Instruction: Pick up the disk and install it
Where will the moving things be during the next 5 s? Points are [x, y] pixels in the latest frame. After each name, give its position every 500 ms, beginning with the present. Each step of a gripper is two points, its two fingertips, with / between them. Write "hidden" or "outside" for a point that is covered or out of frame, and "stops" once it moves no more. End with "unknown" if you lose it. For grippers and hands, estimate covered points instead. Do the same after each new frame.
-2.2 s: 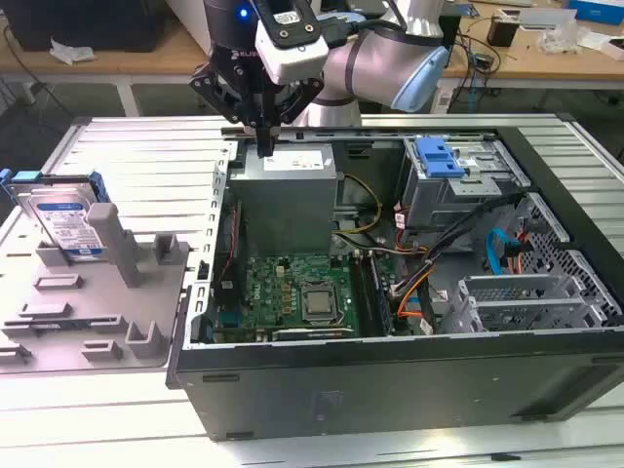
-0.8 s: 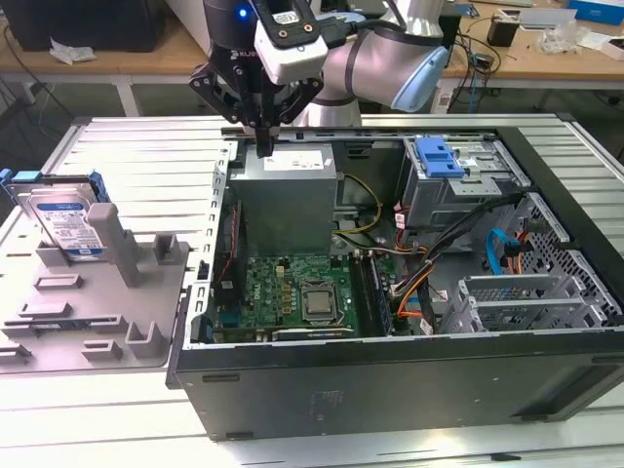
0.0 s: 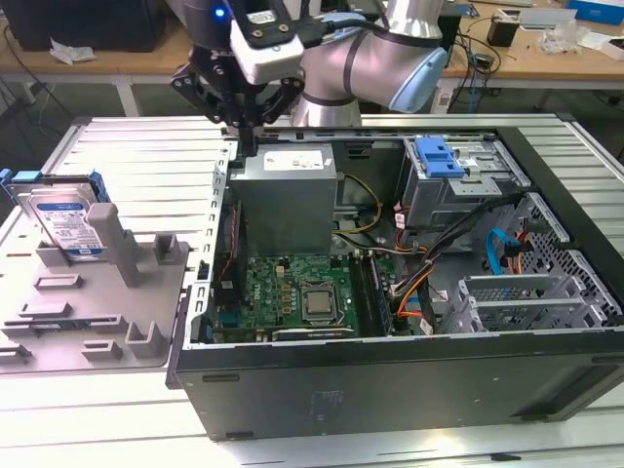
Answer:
gripper: [251, 154]/[251, 154] [237, 153]/[236, 153] [221, 152]/[221, 152] [207, 151]/[206, 151] [190, 151]/[190, 151] [174, 151]/[173, 151] [152, 151]/[152, 151] [136, 150]/[135, 150] [122, 150]/[122, 150] [106, 149]/[105, 149] [84, 148]/[83, 148]

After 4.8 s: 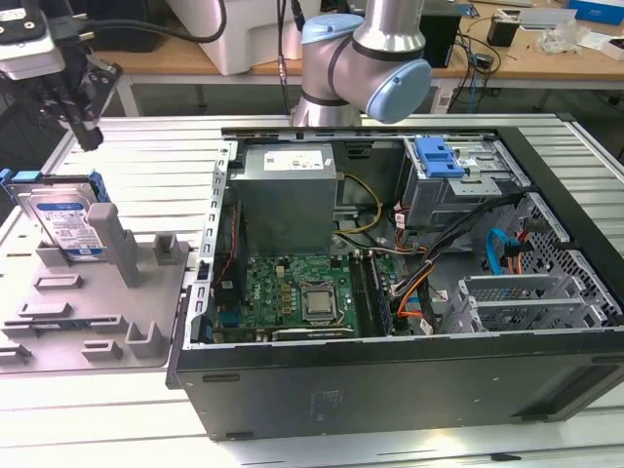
gripper: [91, 148]/[90, 148] [76, 148]/[75, 148] [59, 148]/[59, 148] [44, 148]/[43, 148] [30, 147]/[29, 147] [25, 147]/[24, 147] [24, 147]/[23, 147] stops

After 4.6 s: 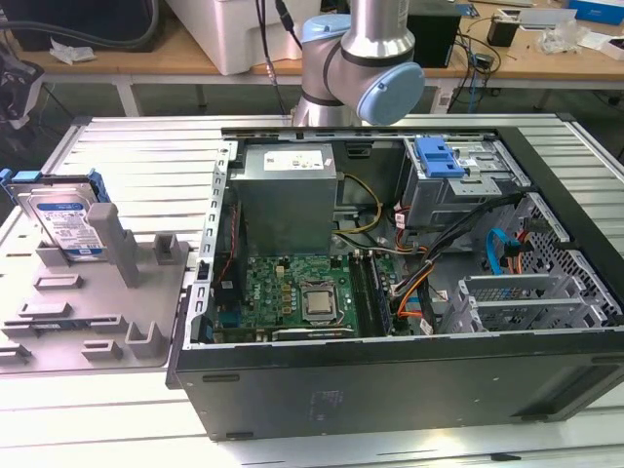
gripper: [21, 147]/[20, 147] [20, 147]/[19, 147] [16, 147]/[16, 147] [15, 148]/[15, 148] [15, 147]/[15, 147] [15, 147]/[15, 147] [14, 148]/[14, 148] [24, 147]/[3, 150] [36, 143]/outside stops

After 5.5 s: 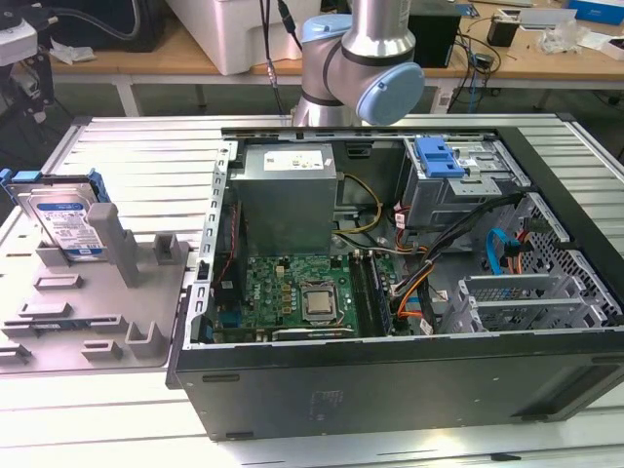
gripper: [35, 143]/outside [34, 143]/outside [34, 144]/outside [33, 144]/outside [33, 143]/outside [32, 143]/outside [32, 143]/outside [32, 143]/[3, 166] [29, 145]/[1, 167] [28, 148]/[1, 171] [28, 153]/[4, 175]

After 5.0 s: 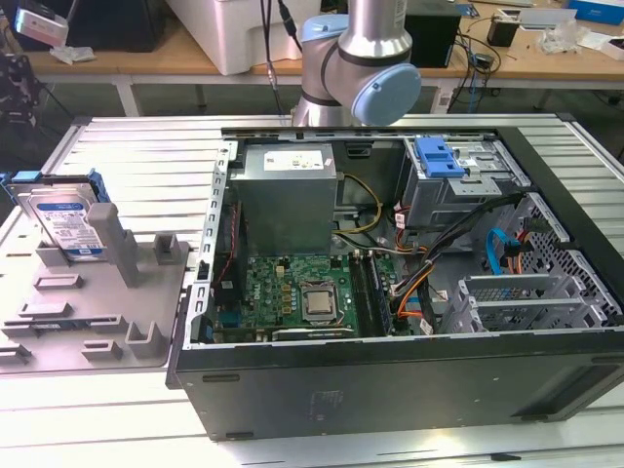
gripper: [28, 153]/[4, 175] [26, 155]/[3, 178] [25, 158]/[4, 180] [25, 159]/[7, 182] [25, 161]/[9, 183] [26, 161]/[9, 184] [26, 161]/[9, 184] [26, 162]/[8, 185] [27, 163]/[9, 186] [29, 166]/[10, 189] [30, 168]/[11, 191]

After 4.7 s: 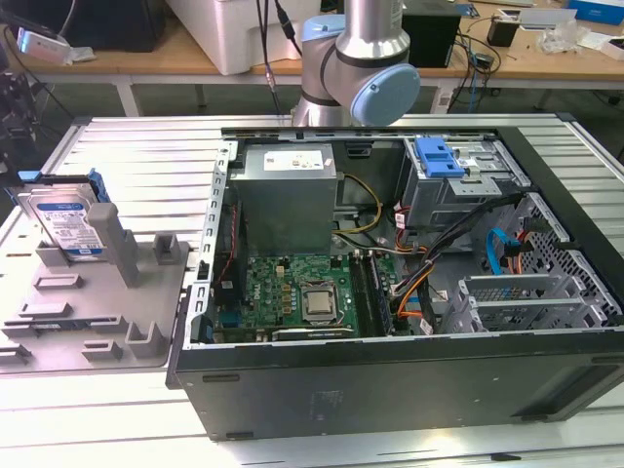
gripper: [29, 167]/[11, 190] [30, 169]/[12, 192] [32, 172]/[14, 196] [33, 175]/[15, 198] [35, 178]/[17, 201] [35, 183]/[21, 202] [36, 184]/[22, 204] [37, 186]/[23, 205] stops

